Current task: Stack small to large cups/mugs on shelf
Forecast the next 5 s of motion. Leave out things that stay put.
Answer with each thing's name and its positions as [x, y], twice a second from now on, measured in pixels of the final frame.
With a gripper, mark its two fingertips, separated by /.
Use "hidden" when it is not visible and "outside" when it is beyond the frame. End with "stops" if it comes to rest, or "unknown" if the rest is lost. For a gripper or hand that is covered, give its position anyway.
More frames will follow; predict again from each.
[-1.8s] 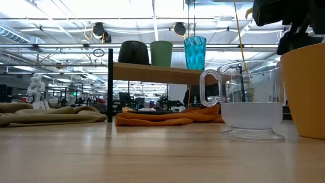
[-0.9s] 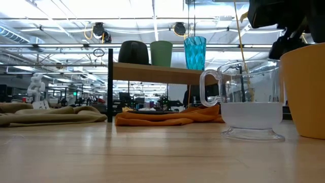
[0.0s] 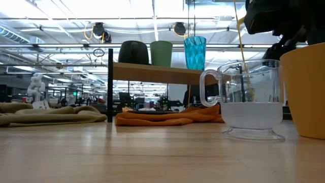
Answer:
orange plastic cup: [319, 90] [319, 90] [317, 89] [309, 80] [269, 41] [229, 11] [216, 23] [212, 32] [211, 40] [210, 46] [210, 50]
robot's right gripper: [316, 60]/[293, 82] [314, 71]/[293, 90] [298, 81]/[293, 87] [295, 83]/[295, 83] [258, 47]/[258, 47] [225, 16]/[225, 16] [215, 27]/[215, 27] [211, 32]/[211, 32] [209, 41]/[209, 41] [208, 49]/[208, 49] [208, 53]/[208, 53]

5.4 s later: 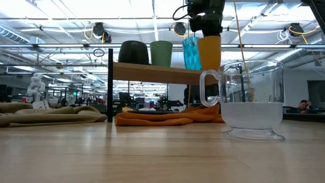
robot's right gripper: [209, 53]/[209, 53] [209, 53]/[209, 53] [208, 53]/[208, 53] [208, 52]/[208, 52] [208, 52]/[208, 53] [207, 51]/[207, 51] [213, 61]/[213, 61] [212, 55]/[212, 56] [211, 54]/[212, 57] [211, 54]/[213, 57] [210, 42]/[212, 45]

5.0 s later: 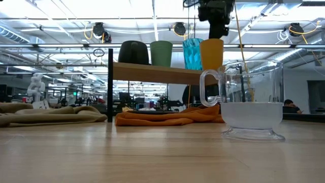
robot's left gripper: outside outside outside outside outside outside outside outside outside [19, 23]/[12, 13] [35, 40]/[29, 31]
robot's right gripper: [210, 42]/[212, 45] [213, 8]/[214, 12] outside outside outside outside outside outside outside outside outside

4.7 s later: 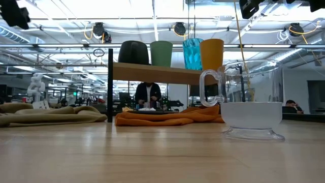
robot's left gripper: [29, 30]/[22, 18] [37, 40]/[30, 29] [30, 33]/[17, 18] outside outside outside outside outside outside outside outside

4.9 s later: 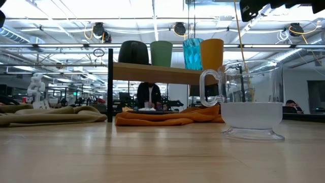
mint green mug: hidden hidden [0, 10] [6, 11] [28, 9] [82, 4] [92, 10] [93, 6] [97, 8] [116, 10] [122, 10]
robot's left gripper: outside outside outside outside [35, 8]/[35, 8] [86, 7]/[86, 7] [95, 13]/[95, 13] [93, 10]/[93, 10] [94, 13]/[94, 13] [116, 17]/[116, 17] [122, 14]/[122, 14]
robot's right gripper: outside outside outside outside/[186, 4] outside/[176, 5] outside/[176, 8] outside/[176, 9] outside/[176, 9] outside/[176, 9] outside/[175, 12] outside/[168, 10]

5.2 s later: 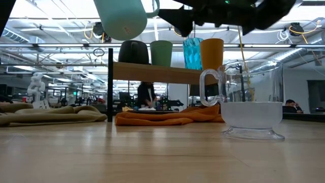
mint green mug: [122, 10] [122, 10] [122, 11] [122, 12] [121, 13] [121, 12] [121, 11] [121, 12] [122, 12] [126, 11] [134, 6]
robot's left gripper: [122, 14]/[122, 14] [122, 15]/[122, 15] [122, 15]/[122, 15] [122, 15]/[122, 15] [122, 16]/[122, 16] [123, 17]/[122, 13] [121, 9]/[119, 4] [121, 10]/outside outside outside outside
robot's right gripper: outside/[158, 13] outside/[152, 12] outside/[150, 13] [152, 5]/[151, 8] [151, 8]/[151, 10] [151, 8]/[151, 10] [151, 6]/[151, 8] [151, 7]/[151, 9] [151, 9]/[151, 11] outside/[155, 2] outside

